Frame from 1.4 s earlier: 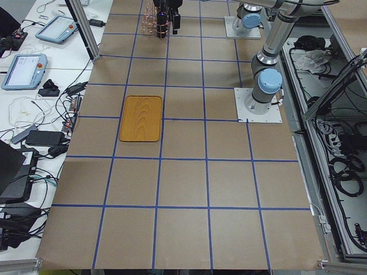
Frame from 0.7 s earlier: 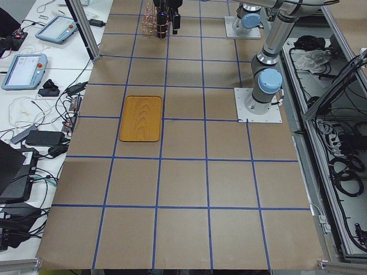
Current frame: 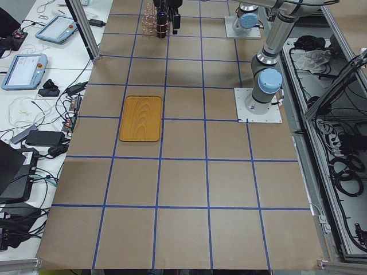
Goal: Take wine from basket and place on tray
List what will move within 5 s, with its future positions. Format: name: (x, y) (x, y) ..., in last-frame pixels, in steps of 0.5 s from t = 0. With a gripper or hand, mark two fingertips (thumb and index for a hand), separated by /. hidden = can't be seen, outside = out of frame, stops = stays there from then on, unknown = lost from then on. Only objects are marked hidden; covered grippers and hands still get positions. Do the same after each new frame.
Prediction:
dark wine bottle: (162, 17) (162, 17) (162, 17) (162, 17) (162, 17) (162, 17) hidden hidden hidden hidden (181, 30)
right gripper: (178, 29)/(178, 25) (178, 29)/(178, 25) (178, 29)/(178, 25) (178, 29)/(178, 25) (178, 29)/(178, 25) (178, 29)/(178, 25) outside outside outside outside (181, 12)/(181, 9)
person's hand: outside outside outside (353, 245)/(359, 249) (333, 199)/(335, 201) (313, 152)/(311, 153) (307, 137)/(303, 137) (307, 137)/(304, 138) stops

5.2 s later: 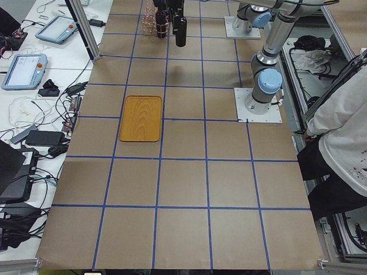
dark wine bottle: (181, 30) (181, 41) (181, 52) stops
left gripper: (175, 34)/(175, 30) (175, 34)/(175, 30) (175, 34)/(175, 30) (175, 34)/(175, 30) (175, 34)/(175, 30) (175, 34)/(175, 30) (175, 34)/(175, 30) (177, 33)/(177, 30) (179, 32)/(179, 29) (183, 36)/(183, 32) (184, 37)/(184, 33)
right gripper: (181, 12)/(181, 9) (181, 24)/(181, 21) (181, 36)/(181, 33) (180, 33)/(180, 30) (179, 31)/(179, 27) (178, 29)/(178, 25) (178, 29)/(178, 25) outside outside outside outside
person's hand: (308, 140)/(303, 140) (307, 134)/(303, 134) (307, 128)/(302, 128) (307, 128)/(302, 128) (306, 127)/(302, 127) (306, 127)/(302, 127) (306, 128)/(301, 128) (306, 128)/(302, 128) (307, 127)/(302, 127) (302, 130)/(297, 130) (300, 129)/(294, 129)

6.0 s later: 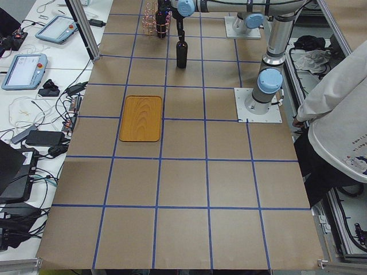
dark wine bottle: (181, 52) (181, 52) (177, 57) (164, 72) (151, 88) (141, 98) (140, 101) (139, 104) stops
left gripper: (181, 37)/(181, 34) (181, 37)/(181, 34) (176, 41)/(176, 39) (163, 57)/(163, 54) (150, 72)/(150, 69) (140, 82)/(140, 78) (140, 82)/(140, 78) (140, 82)/(141, 78) (142, 80)/(142, 75) (153, 65)/(154, 61) (165, 50)/(165, 46)
person's hand: (299, 125)/(294, 125) (305, 129)/(300, 129) (310, 131)/(305, 131) (309, 130)/(305, 130) (309, 129)/(305, 129) (310, 128)/(305, 128) (312, 126)/(308, 127) (314, 124)/(310, 125) (315, 122)/(313, 124) outside outside

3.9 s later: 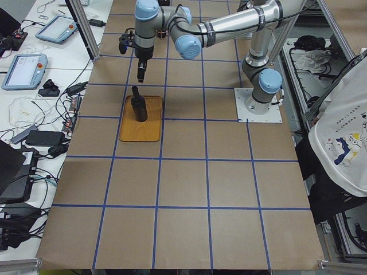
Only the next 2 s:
left gripper: (140, 82)/(141, 77) (152, 67)/(152, 62) (163, 52)/(163, 48) (173, 40)/(173, 36) (173, 40)/(173, 36)

